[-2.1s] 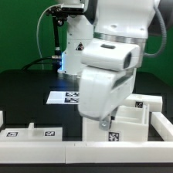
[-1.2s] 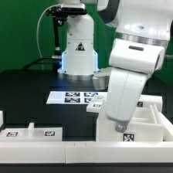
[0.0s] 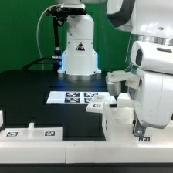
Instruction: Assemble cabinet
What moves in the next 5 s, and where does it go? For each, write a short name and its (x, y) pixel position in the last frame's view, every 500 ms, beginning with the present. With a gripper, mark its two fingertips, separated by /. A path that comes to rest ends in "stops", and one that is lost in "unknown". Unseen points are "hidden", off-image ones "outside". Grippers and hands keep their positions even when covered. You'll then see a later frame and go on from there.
gripper: (138, 134)/(137, 132) (138, 138)/(134, 128) (126, 128)/(124, 114) (109, 112)/(123, 103) (59, 113)/(98, 110) (51, 112)/(97, 113) (14, 113)/(57, 118) (1, 121)/(45, 123) (3, 122)/(46, 125) (9, 122)/(50, 119) (3, 128)/(43, 127)

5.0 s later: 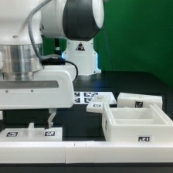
white cabinet door with handle: (30, 135) (30, 135) (30, 135) (30, 130) (30, 124) (41, 114) (58, 104) (62, 104) (72, 102) (88, 98) (110, 96)
gripper: (3, 128)/(43, 127) (10, 128)/(50, 127) (8, 129)/(48, 129) (18, 129)/(39, 129) (26, 129)/(29, 129) (42, 102)/(45, 102) (54, 97)/(57, 98) (59, 97)/(61, 98) (65, 98)/(67, 98) (79, 92)/(80, 93) (106, 89)/(106, 90)

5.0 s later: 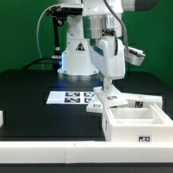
white cabinet door with handle: (110, 96) (116, 86) (117, 83) (120, 82) (123, 84) (123, 85) (124, 86) (125, 86) (123, 84) (122, 81) (123, 82)
gripper: (106, 89)/(106, 90) (111, 80)/(111, 81) (115, 82)/(115, 84) (118, 75)/(119, 77) (120, 77)/(121, 79) (119, 78)/(120, 79) (120, 78)/(120, 80) (121, 79)/(122, 81) (120, 83)/(121, 85) (118, 73)/(118, 74) (117, 74)/(117, 75)

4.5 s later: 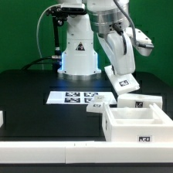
white cabinet door with handle: (122, 81) (123, 82) (126, 83) (134, 84) (139, 85) (146, 88) (146, 90) (138, 91) (134, 91) (136, 92) (141, 95)
gripper: (118, 73)/(118, 74) (117, 74)/(117, 75) (119, 75)/(120, 76) (132, 76)/(133, 77) (137, 80)/(138, 81) (147, 80)/(148, 80) (148, 83)/(149, 83) (133, 84)/(133, 85) (132, 84)/(133, 85) (133, 85)/(133, 86) (141, 88)/(142, 89)

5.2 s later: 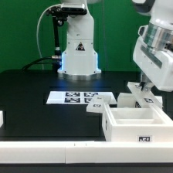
white cabinet door with handle: (145, 96) (153, 88) (150, 90) (141, 91) (135, 93) (129, 96) (131, 97) (133, 96) (135, 93) (133, 95) (132, 95)
gripper: (145, 90)/(146, 91) (151, 83)/(152, 83) (152, 84)/(153, 84) (132, 84)/(133, 85) (128, 85)/(129, 86) (124, 88)/(124, 89) (134, 90)/(135, 91) (132, 91)/(132, 92) (135, 86)/(135, 87) (131, 88)/(132, 88) (131, 88)/(132, 89)

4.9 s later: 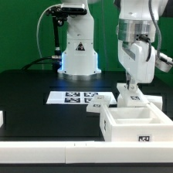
white cabinet door with handle: (132, 95) (131, 94) (133, 95) (135, 96) (137, 98) (138, 100) (138, 100) (145, 106) (146, 110) (148, 112) (150, 116)
gripper: (131, 88)/(132, 89) (129, 87)/(130, 88) (132, 88)/(132, 89) (133, 88)/(134, 89) (135, 90)/(136, 91) (137, 92)/(137, 93) (137, 92)/(138, 93) (143, 98)/(144, 99) (144, 101)/(145, 102) (146, 103)/(147, 104) (148, 108)/(149, 109)

